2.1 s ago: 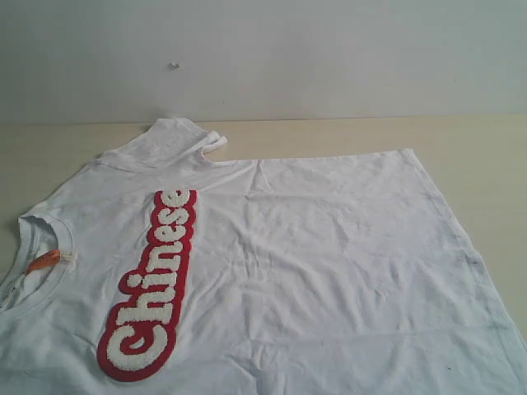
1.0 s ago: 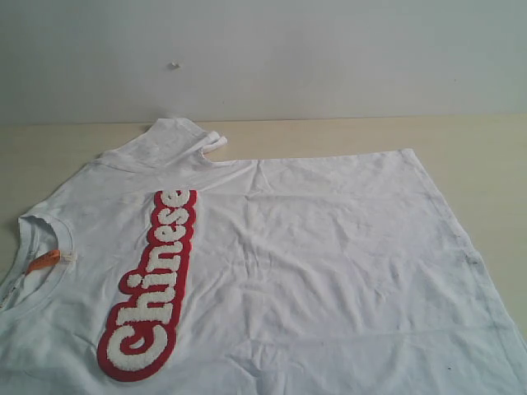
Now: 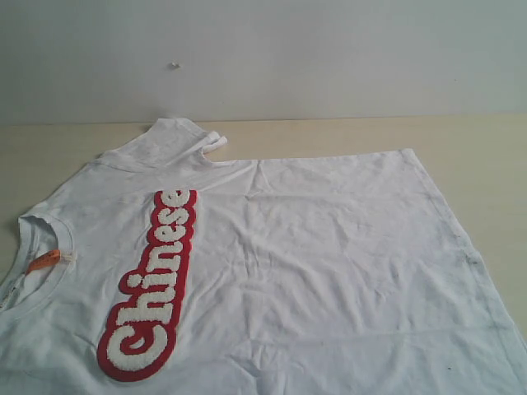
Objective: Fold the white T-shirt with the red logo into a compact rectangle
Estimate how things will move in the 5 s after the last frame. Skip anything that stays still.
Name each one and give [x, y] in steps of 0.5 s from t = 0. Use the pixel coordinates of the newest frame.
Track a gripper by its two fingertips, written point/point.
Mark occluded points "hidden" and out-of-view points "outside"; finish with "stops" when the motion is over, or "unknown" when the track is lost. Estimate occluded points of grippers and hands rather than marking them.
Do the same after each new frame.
robot's left gripper: outside outside outside outside [23, 221]/[23, 222] [32, 213]/[2, 281] [52, 207]/[26, 278] [25, 225]/outside [41, 246]/[0, 301] [52, 248]/[12, 302] [66, 255]/[29, 309]
robot's right gripper: outside outside outside [437, 107]/[437, 106] [441, 225]/[441, 224] [463, 279]/[441, 217] [462, 282]/[433, 206] [462, 288]/[435, 226] [455, 278]/[430, 224] [445, 286]/[425, 246] [433, 264]/[433, 263]

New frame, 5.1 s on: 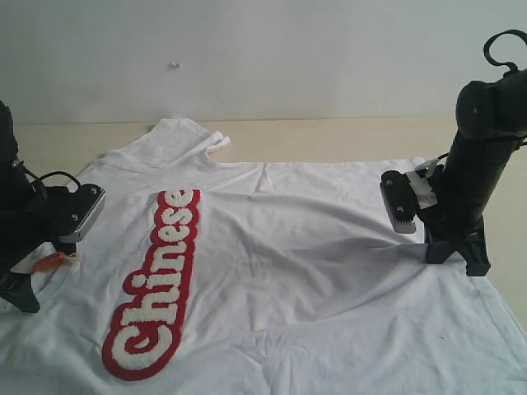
white T-shirt with red logo: [249, 279] [247, 277] [245, 275] [209, 190] [219, 198] [235, 226] [288, 362] [250, 347] [232, 309] [220, 288] [219, 293]
robot's left gripper: [71, 257]/[34, 310] [76, 255]/[49, 305] [53, 236]/[51, 239] outside outside outside outside outside outside/[1, 217] [42, 192]/[54, 211] outside
robot's right gripper: [433, 264]/[433, 263] [433, 264]/[433, 263] [439, 238]/[438, 237] [468, 115]/[468, 113] [522, 54]/[522, 51] outside outside [517, 297]/[517, 295] [436, 250]/[437, 248] [422, 239]/[433, 200] [420, 205]/[439, 188]

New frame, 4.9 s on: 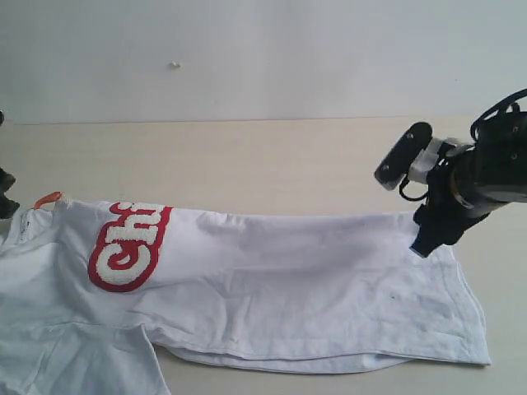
white T-shirt with red logo: [219, 293] [219, 292] [215, 286] [204, 269] [204, 269] [204, 269] [204, 269] [205, 270] [210, 269] [231, 262] [231, 258]
robot's left gripper: outside/[14, 185] [14, 290]/[15, 291] [24, 305]/[44, 309] [24, 271]/[50, 275] outside/[26, 346] outside/[18, 377] outside/[21, 374] outside/[42, 383] outside [110, 272]/[113, 268] [113, 232]/[137, 171]
robot's right gripper: [427, 226]/[454, 192] [400, 296]/[400, 296] [388, 301]/[388, 301] [379, 272]/[379, 272] [382, 268]/[382, 268] [376, 264]/[376, 264] [372, 265]/[372, 264] [369, 264]/[369, 264] stops

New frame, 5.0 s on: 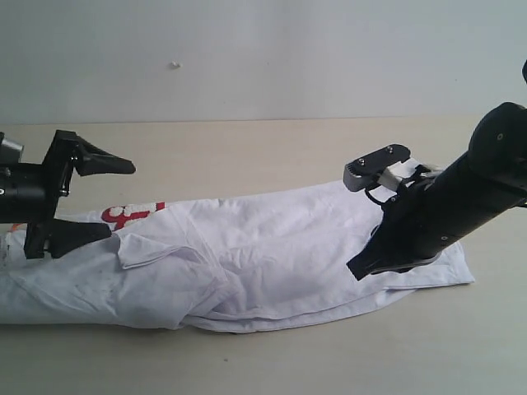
white T-shirt with red logo: [231, 258] [231, 258] [232, 259] [233, 259] [233, 259] [233, 259] [233, 259] [234, 259] [234, 255] [241, 245] [260, 235]
robot's left gripper: [113, 232]/[137, 171] [106, 281]/[107, 280] [126, 284]/[126, 283] [161, 214]/[161, 214] [42, 210]/[69, 189] outside/[7, 244] outside/[9, 270] outside/[39, 271] [33, 308]/[38, 303] outside [184, 143]/[186, 137]
robot's right gripper: [367, 267]/[367, 267] [367, 270]/[367, 269] [367, 271]/[367, 270] [367, 271]/[367, 270] [365, 274]/[366, 274] [363, 281]/[363, 281] [361, 283]/[362, 283] [359, 281]/[359, 281] [359, 281]/[359, 281] [364, 273]/[364, 273] [402, 216]/[402, 216]

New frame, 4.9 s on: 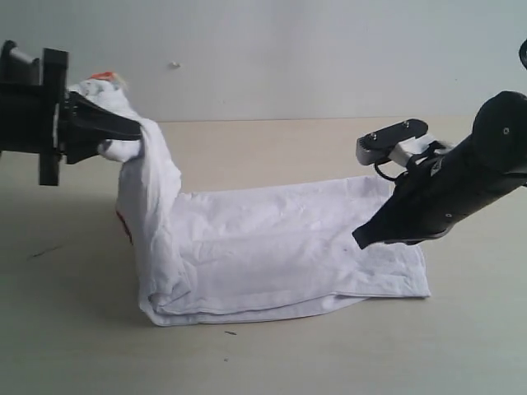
white T-shirt with red logo: [251, 234] [289, 244] [305, 250] [305, 250] [306, 253] [285, 255] [255, 255] [246, 254] stops
robot's left gripper: [139, 142]/[141, 135] [323, 176]/[328, 171] [320, 194]/[349, 165] [258, 236]/[280, 231] [235, 274]/[262, 272] [210, 284]/[238, 283] [158, 276]/[185, 275] [160, 227]/[191, 226] [137, 107]/[137, 107] [27, 118]/[28, 118] outside
robot's right gripper: [380, 241]/[380, 240] [420, 196]/[420, 196] [419, 196]/[419, 196] [398, 214]/[398, 214] [382, 239]/[382, 239] [395, 277]/[396, 277] [375, 268]/[375, 268] [377, 223]/[378, 223] [425, 120]/[425, 120] [494, 93]/[494, 93] outside

